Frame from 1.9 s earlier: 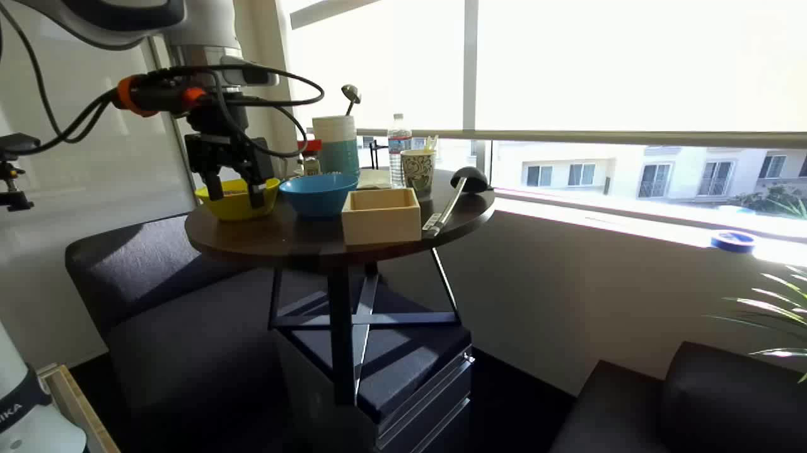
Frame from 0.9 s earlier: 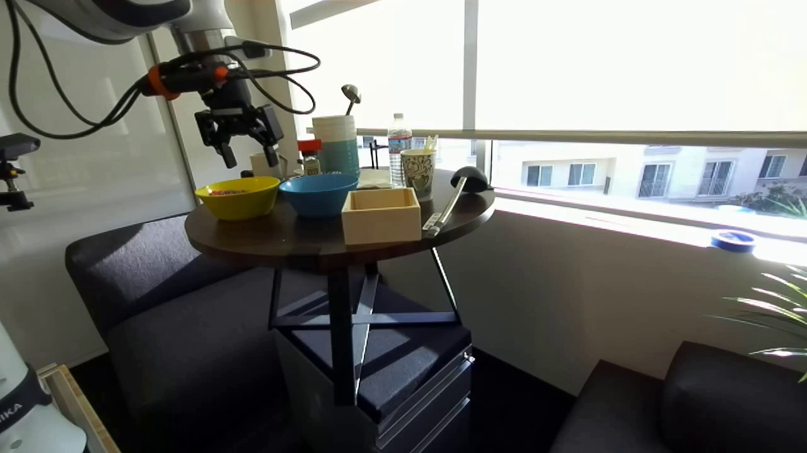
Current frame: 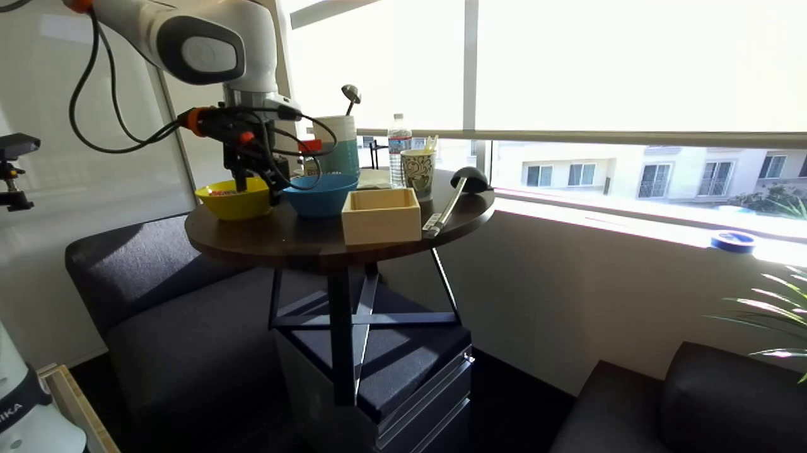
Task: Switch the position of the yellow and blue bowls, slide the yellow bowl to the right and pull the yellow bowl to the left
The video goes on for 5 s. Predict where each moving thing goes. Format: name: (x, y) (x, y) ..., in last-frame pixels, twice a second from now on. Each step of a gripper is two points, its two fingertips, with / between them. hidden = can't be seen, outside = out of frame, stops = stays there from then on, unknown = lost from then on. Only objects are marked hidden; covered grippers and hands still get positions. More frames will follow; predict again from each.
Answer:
yellow bowl: (237, 199) (237, 201) (233, 208) (236, 214) (243, 217) stops
gripper: (273, 205)/(243, 192) (270, 213)/(247, 202) (273, 219)/(249, 213) (289, 218)/(266, 214) (301, 215)/(278, 213) (301, 165)/(276, 177) (309, 124)/(277, 142) (316, 150)/(279, 154) (311, 167)/(273, 167) (307, 178)/(270, 177) (296, 191)/(261, 188)

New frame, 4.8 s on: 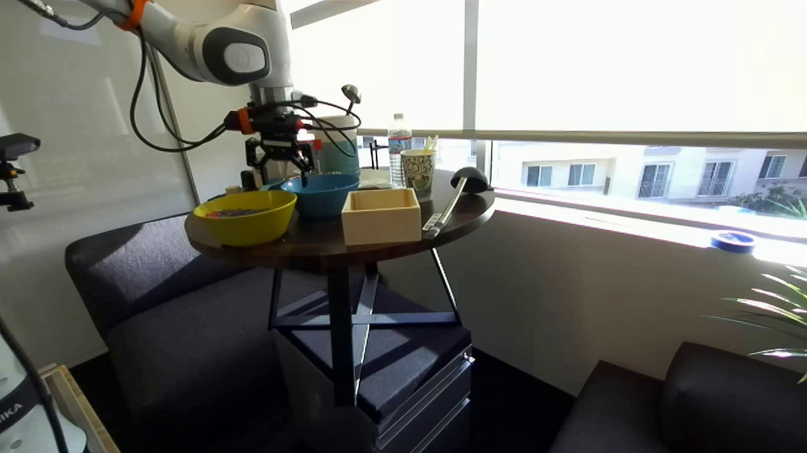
blue bowl: (320, 195) (308, 194) (289, 194) (267, 195) (249, 196) (241, 197) stops
gripper: (304, 185)/(268, 184) (283, 195)/(247, 190) (262, 198)/(226, 192) (242, 202)/(204, 196) (229, 206)/(191, 198) (223, 207)/(184, 199) (224, 177)/(188, 177) (225, 174)/(197, 169) (252, 181)/(235, 169) (267, 189)/(254, 172) (276, 197)/(265, 178)

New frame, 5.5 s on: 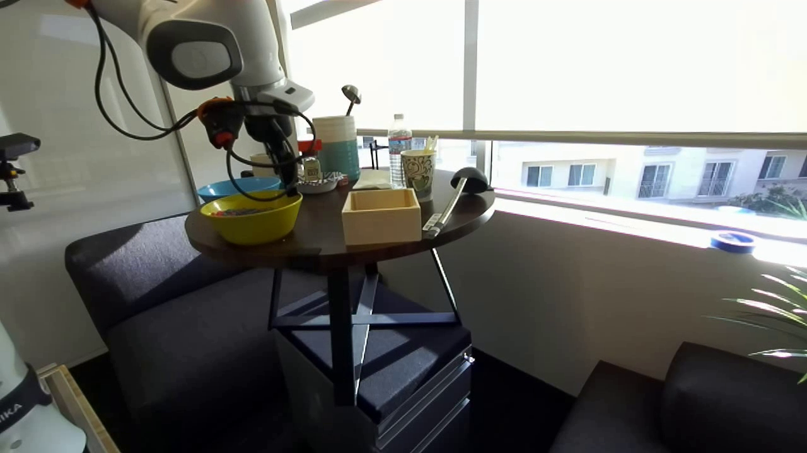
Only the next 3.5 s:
yellow bowl: (251, 216) (271, 212) (294, 206) (301, 204) (307, 202) stops
gripper: (291, 195)/(280, 174) (306, 191)/(293, 171) (323, 186)/(306, 169) (329, 182)/(308, 167) (327, 179)/(303, 170) (298, 165)/(269, 167) (273, 153)/(242, 161) (265, 145)/(234, 155)

